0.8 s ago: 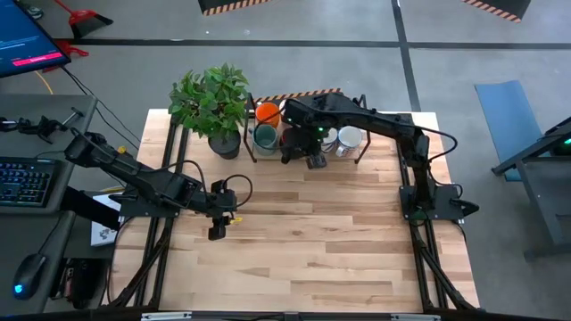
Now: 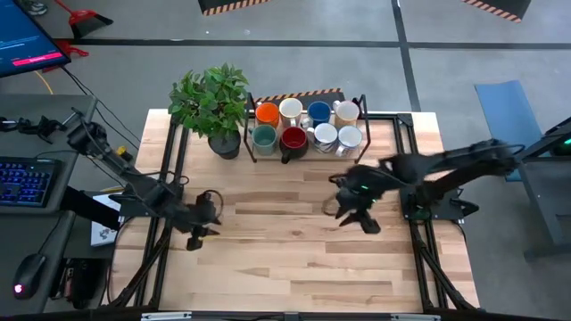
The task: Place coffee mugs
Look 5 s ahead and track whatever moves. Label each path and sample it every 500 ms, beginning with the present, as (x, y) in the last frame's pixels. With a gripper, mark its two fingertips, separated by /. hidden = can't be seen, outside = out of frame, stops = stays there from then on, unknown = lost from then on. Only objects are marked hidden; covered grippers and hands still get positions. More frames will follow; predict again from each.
robot's left gripper: (220, 226)/(218, 234) (230, 214)/(228, 224) (232, 198)/(232, 208) (232, 199)/(233, 208) (232, 199)/(233, 208) (232, 199)/(233, 208) (232, 199)/(233, 208) (232, 199)/(233, 208) (234, 190)/(234, 199) (223, 197)/(219, 206) (221, 195)/(216, 204)
robot's right gripper: (340, 225)/(337, 219) (341, 223)/(338, 217) (336, 213)/(335, 207) (349, 218)/(347, 212) (356, 210)/(354, 205) (364, 206)/(361, 200) stops

